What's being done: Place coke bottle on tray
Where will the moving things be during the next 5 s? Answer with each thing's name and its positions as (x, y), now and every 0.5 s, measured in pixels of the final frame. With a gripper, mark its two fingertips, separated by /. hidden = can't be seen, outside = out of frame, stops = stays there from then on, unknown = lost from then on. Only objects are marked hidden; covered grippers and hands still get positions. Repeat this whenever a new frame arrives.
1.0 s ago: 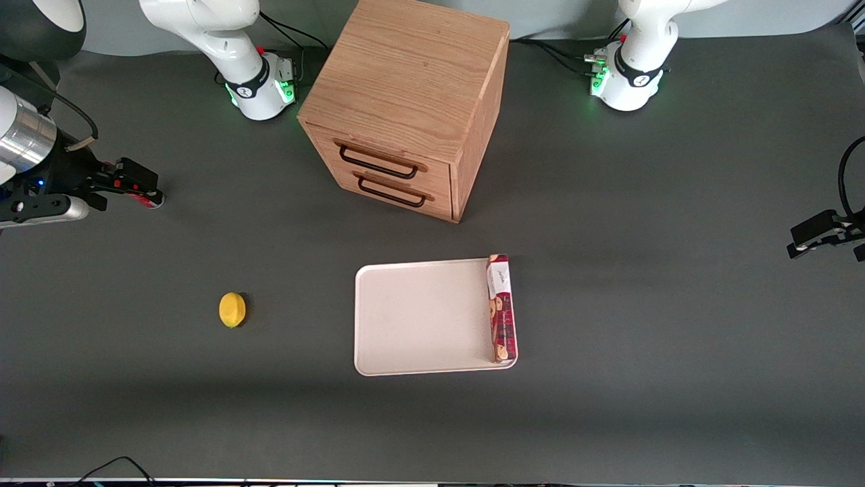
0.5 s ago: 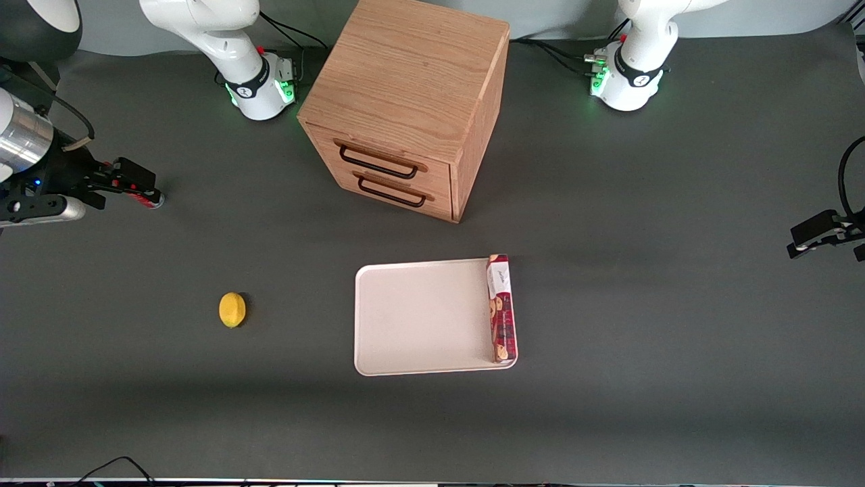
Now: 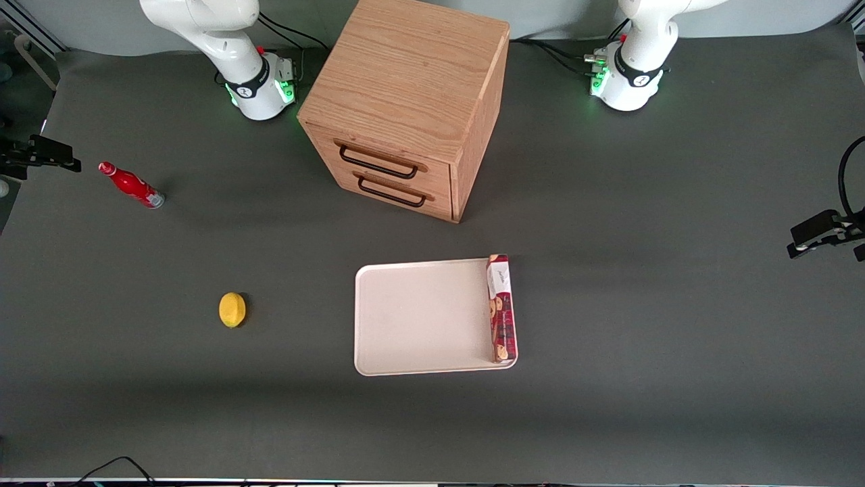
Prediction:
red coke bottle: (134, 187) (134, 187) (134, 187) (134, 187) (116, 190) (112, 190) (239, 229) (348, 281) (377, 296) stops
gripper: (31, 175)/(80, 168) (67, 167)/(107, 160) (93, 173)/(128, 166) (107, 174)/(119, 171) (89, 175)/(103, 172) (62, 167)/(79, 161) (208, 210)/(226, 207) (332, 268)/(347, 269) (368, 284)/(381, 287) (335, 280)/(375, 288) (131, 181)/(191, 179)

